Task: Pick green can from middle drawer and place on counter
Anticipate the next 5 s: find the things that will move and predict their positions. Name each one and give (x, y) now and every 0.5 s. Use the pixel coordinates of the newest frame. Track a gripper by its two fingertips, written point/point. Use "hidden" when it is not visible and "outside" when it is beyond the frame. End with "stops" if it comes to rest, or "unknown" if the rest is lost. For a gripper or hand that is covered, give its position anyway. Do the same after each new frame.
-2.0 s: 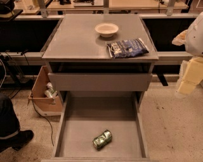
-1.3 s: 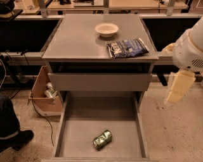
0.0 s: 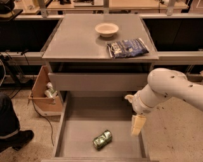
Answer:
green can: (102, 140) (102, 140) (102, 140) (102, 140) (102, 140) (102, 140) (102, 140) (102, 140) (102, 140) (103, 142) (104, 144)
robot gripper with yellow fingers: (125, 97)/(134, 135) (121, 100)/(130, 137) (115, 104)/(125, 140) (112, 111)/(122, 144) (111, 117)/(121, 149) (108, 119)/(117, 149) (106, 121)/(114, 149) (105, 122)/(115, 150) (104, 127)/(112, 150) (104, 132)/(110, 149) (105, 134)/(110, 148)

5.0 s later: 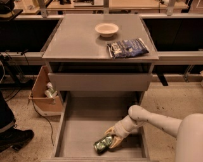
green can: (104, 144) (105, 138) (110, 130) (116, 120) (122, 109) (115, 97) (107, 78) (97, 62) (83, 48) (75, 41) (74, 40)
robot gripper with yellow fingers: (105, 134)/(110, 148) (107, 128)/(111, 143) (112, 120)/(116, 135) (119, 110)/(122, 126) (125, 101)/(128, 116) (119, 88)/(120, 103) (113, 69)/(112, 85) (104, 54)/(102, 71) (92, 38)/(89, 57) (84, 32)/(81, 49) (82, 32)/(78, 48)

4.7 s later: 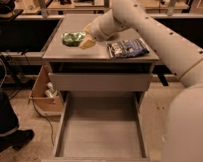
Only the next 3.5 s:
green can: (74, 39) (74, 41) (73, 42) (72, 43) (70, 45) (71, 44) stops
robot gripper with yellow fingers: (82, 31)/(79, 47) (82, 33)/(78, 48) (80, 35)/(76, 50) (79, 35)/(75, 54) (77, 36)/(74, 57) (83, 26)/(78, 57) (93, 22)/(91, 57) (103, 19)/(103, 59)

